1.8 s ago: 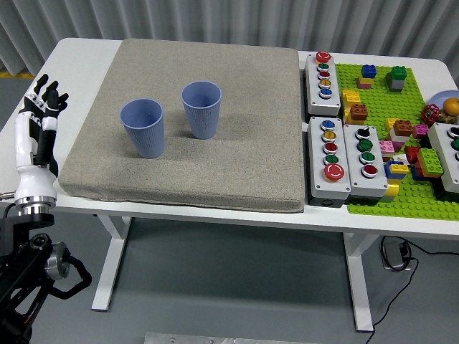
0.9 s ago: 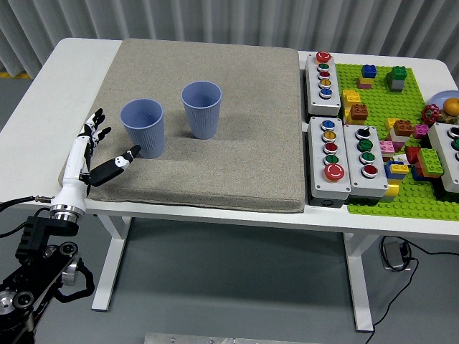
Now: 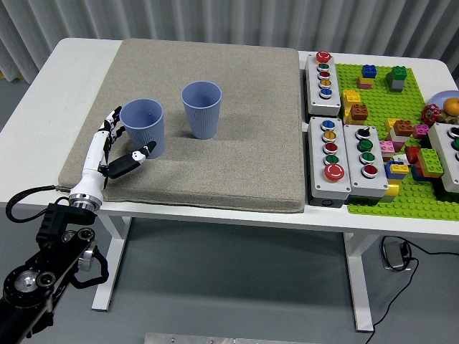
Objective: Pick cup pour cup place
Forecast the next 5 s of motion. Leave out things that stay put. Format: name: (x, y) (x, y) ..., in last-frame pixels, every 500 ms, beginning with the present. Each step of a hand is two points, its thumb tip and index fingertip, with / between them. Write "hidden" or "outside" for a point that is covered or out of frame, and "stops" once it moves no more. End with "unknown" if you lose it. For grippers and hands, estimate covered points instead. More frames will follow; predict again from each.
blue ribbed cup: (143, 127) (143, 127) (143, 127) (145, 126) (146, 126) (146, 127) (146, 129) (144, 127) (144, 109) (150, 92) (157, 78)
white five-fingered robot hand: (153, 143)/(120, 108) (157, 141)/(124, 105) (162, 135)/(130, 98) (165, 132)/(134, 96) (167, 132)/(136, 97) (167, 133)/(138, 104) (166, 132)/(140, 114) (166, 131)/(139, 113) (163, 119)/(140, 92) (166, 110)/(149, 76) (171, 102)/(159, 62)

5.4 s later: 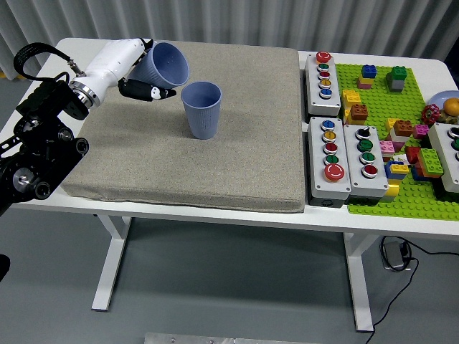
blue ribbed cup: (161, 68) (163, 66) (166, 72) (168, 70) (170, 68) (171, 67) (171, 68) (171, 67) (172, 66) (174, 64) (178, 64)
white five-fingered robot hand: (174, 92)/(164, 51) (175, 94)/(169, 51) (176, 99)/(173, 58) (177, 97)/(175, 57) (178, 95)/(178, 55) (177, 94)/(179, 54) (174, 94)/(179, 54) (172, 92)/(179, 54) (172, 91)/(180, 53) (173, 89)/(182, 52) (179, 89)/(186, 51)

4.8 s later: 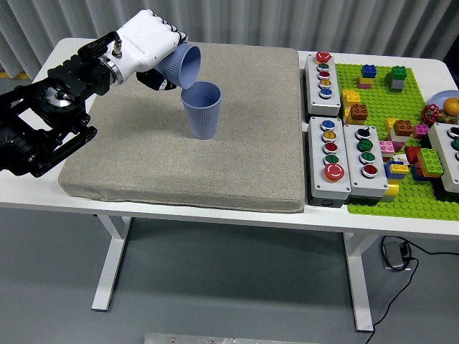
blue ribbed cup: (176, 62) (181, 67) (139, 29) (103, 36) (110, 64) (118, 97) (136, 118) (147, 130) (150, 135) stops
white five-fingered robot hand: (174, 87)/(184, 49) (186, 92)/(191, 52) (160, 42)/(132, 9) (127, 37)/(87, 20) (136, 68)/(96, 51) (143, 100)/(105, 84) (160, 122)/(126, 105) (170, 135)/(139, 117) (173, 139)/(142, 121) stops

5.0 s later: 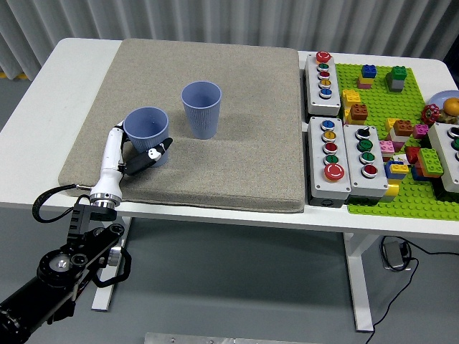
white five-fingered robot hand: (170, 140)/(139, 121) (170, 140)/(139, 121) (171, 140)/(138, 119) (169, 136)/(133, 110) (166, 134)/(133, 103) (159, 125)/(126, 93) (128, 96)/(100, 70) (80, 64)/(64, 51) (49, 54)/(44, 48) (8, 49)/(0, 44) (32, 59)/(24, 53)

